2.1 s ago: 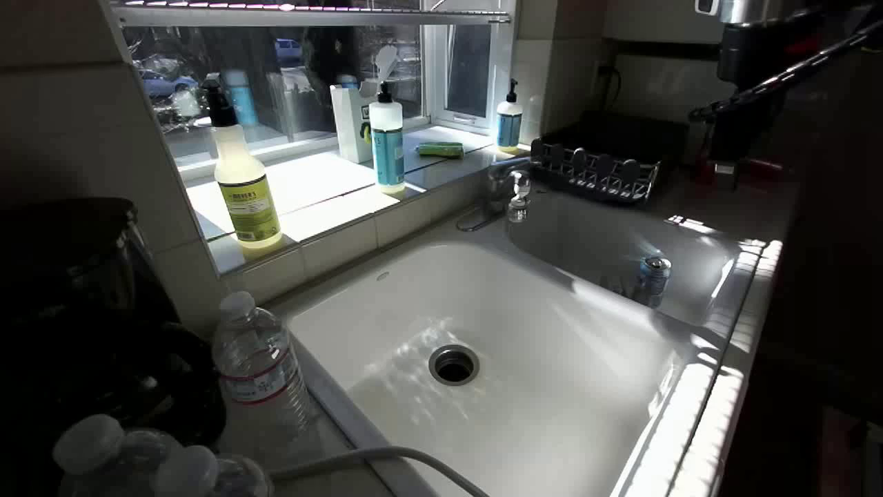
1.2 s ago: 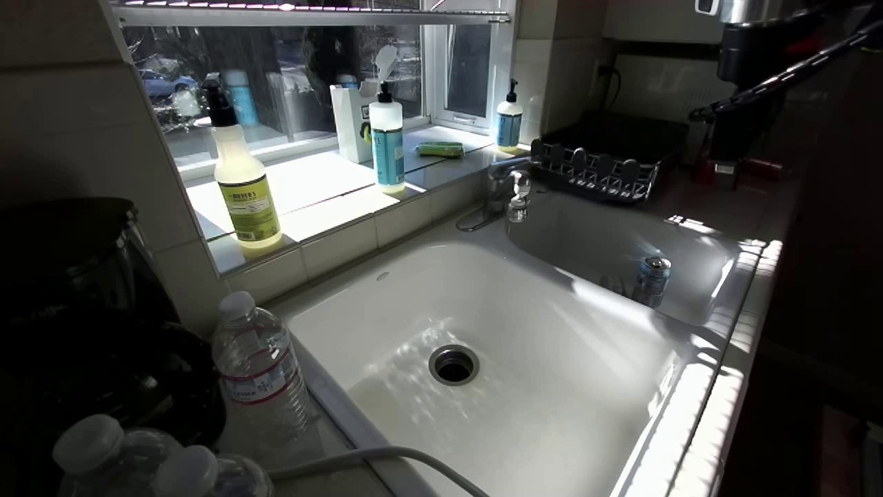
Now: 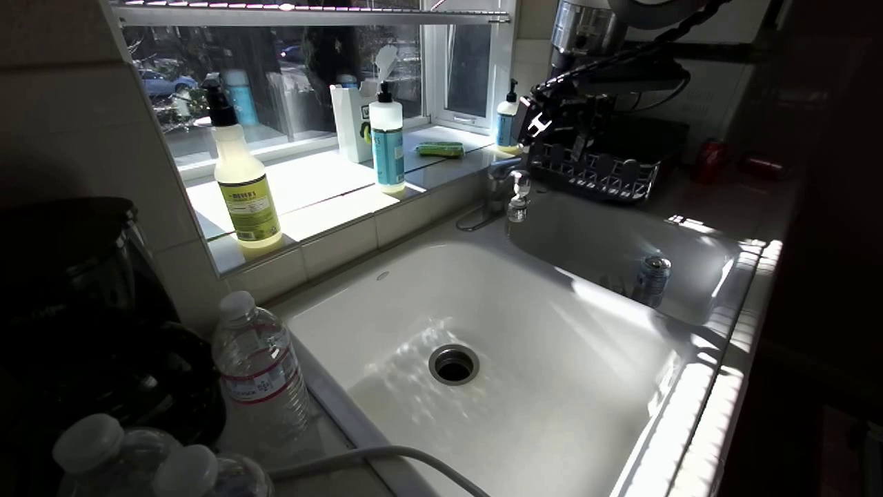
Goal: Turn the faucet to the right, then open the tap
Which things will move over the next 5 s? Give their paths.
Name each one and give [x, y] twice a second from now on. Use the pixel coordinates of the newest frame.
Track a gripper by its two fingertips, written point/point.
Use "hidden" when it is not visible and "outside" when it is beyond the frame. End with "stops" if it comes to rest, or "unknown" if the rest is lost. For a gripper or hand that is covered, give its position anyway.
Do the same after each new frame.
chrome faucet spout: [515, 193] [515, 193] [515, 193] [515, 193] [520, 193] [528, 192] [540, 189] [552, 184] [558, 181] stops
gripper: [573, 158]/[527, 164] [552, 169]/[506, 172] [552, 180]/[507, 181] [562, 186]/[516, 189] [568, 185]/[523, 191] [573, 184]/[531, 193] [594, 183]/[552, 193] [619, 178]/[579, 189] [633, 176]/[595, 187] [643, 159]/[602, 169] [637, 119]/[589, 122]

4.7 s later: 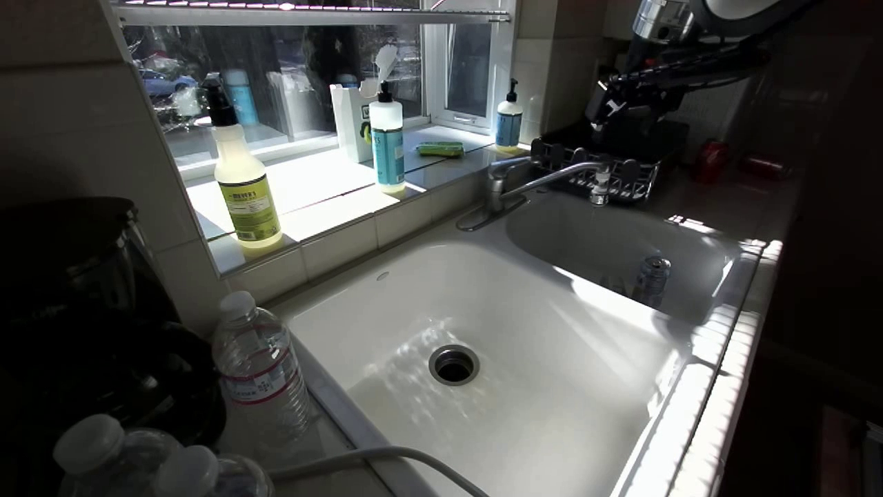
gripper: [643, 133]/[598, 141] [629, 122]/[581, 122] [589, 133]/[548, 122] [563, 150]/[528, 129] [553, 165]/[521, 141] [551, 169]/[520, 143] [534, 171]/[520, 159] [527, 162]/[517, 153] [525, 156]/[515, 148] [524, 152]/[514, 144] [522, 149]/[512, 142]

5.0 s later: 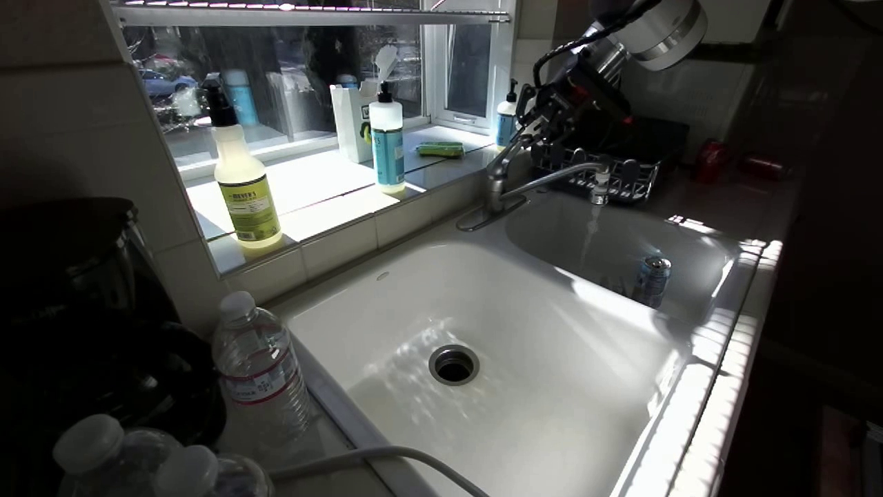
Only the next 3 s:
gripper: [522, 149]/[512, 142] [523, 149]/[512, 141] [561, 97]/[529, 82] [611, 84]/[570, 79] [651, 71]/[616, 83] [662, 74]/[628, 91] [679, 98]/[639, 111]

